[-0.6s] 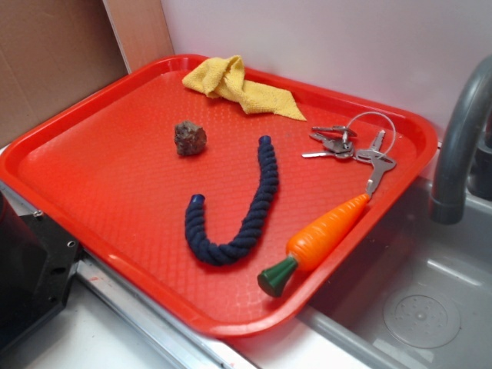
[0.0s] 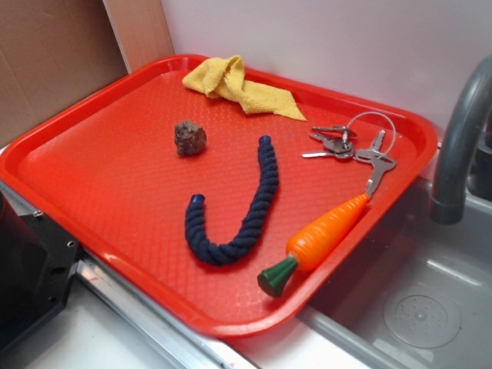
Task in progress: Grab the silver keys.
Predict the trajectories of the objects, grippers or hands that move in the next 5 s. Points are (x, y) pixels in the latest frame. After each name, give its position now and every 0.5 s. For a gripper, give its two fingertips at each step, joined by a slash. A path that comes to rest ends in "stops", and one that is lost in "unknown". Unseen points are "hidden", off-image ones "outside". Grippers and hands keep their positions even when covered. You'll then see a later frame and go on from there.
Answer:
robot's right gripper: outside outside (224, 38)/(266, 50) (226, 40)/(269, 53) (310, 71)/(349, 82) (330, 78)/(366, 89) (341, 105)/(375, 120) (359, 105)/(393, 123) (372, 116)/(406, 137) (362, 110)/(396, 127) (365, 115)/(387, 126)

